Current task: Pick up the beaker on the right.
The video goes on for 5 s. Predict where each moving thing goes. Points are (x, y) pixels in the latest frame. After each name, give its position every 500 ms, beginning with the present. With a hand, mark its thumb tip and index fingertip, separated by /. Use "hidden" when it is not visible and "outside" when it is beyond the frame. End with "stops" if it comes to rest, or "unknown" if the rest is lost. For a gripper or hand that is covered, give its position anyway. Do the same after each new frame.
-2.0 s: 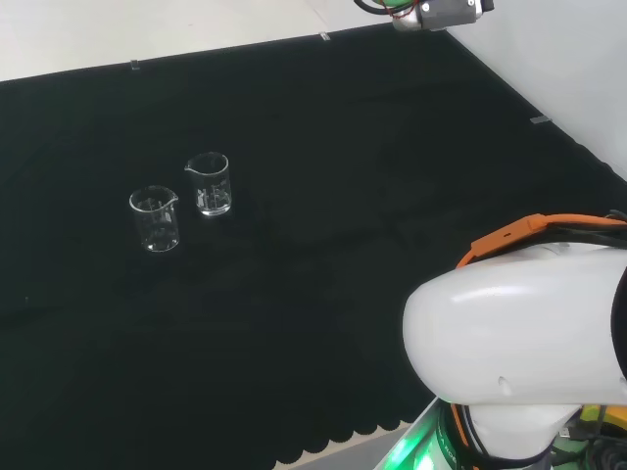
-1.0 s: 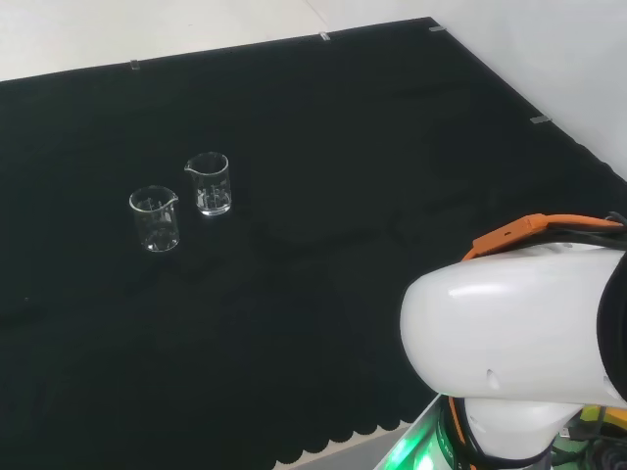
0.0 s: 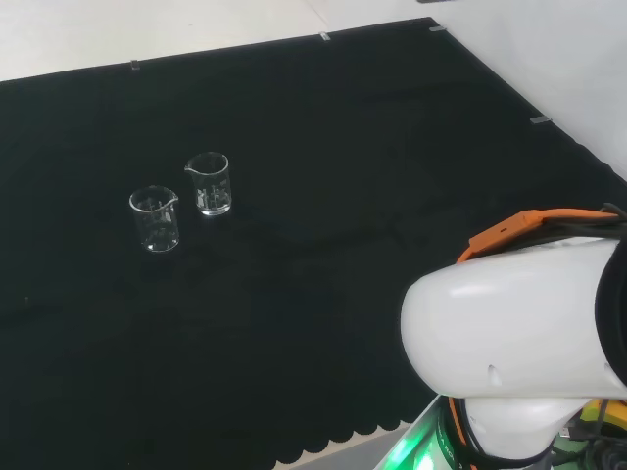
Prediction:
five-fingered robot hand: outside outside outside (291, 67)/(301, 19) (270, 88)/(279, 39) (256, 107)/(260, 58) (250, 129)/(253, 81) (244, 144)/(245, 97) (239, 160)/(237, 113) (234, 171)/(231, 124) (227, 176)/(226, 130)

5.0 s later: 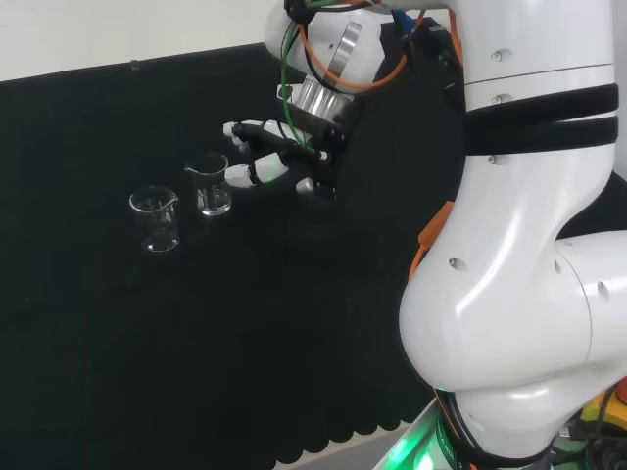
five-fingered robot hand: (227, 176)/(226, 130) (217, 181)/(215, 135) (209, 185)/(207, 140) (203, 190)/(203, 145) (199, 189)/(201, 145) (198, 190)/(200, 147) (196, 191)/(200, 149) (194, 191)/(199, 151) (192, 192)/(198, 156) (191, 189)/(201, 161) (194, 183)/(209, 157)

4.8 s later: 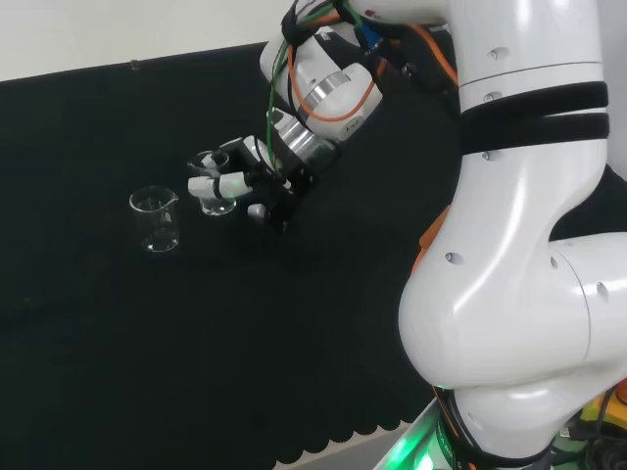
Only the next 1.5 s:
clear glass beaker: (213, 182) (220, 171) (228, 159) (234, 150)
five-fingered robot hand: (191, 186)/(207, 162) (198, 178)/(212, 150) (206, 169)/(217, 138) (212, 163)/(220, 128)

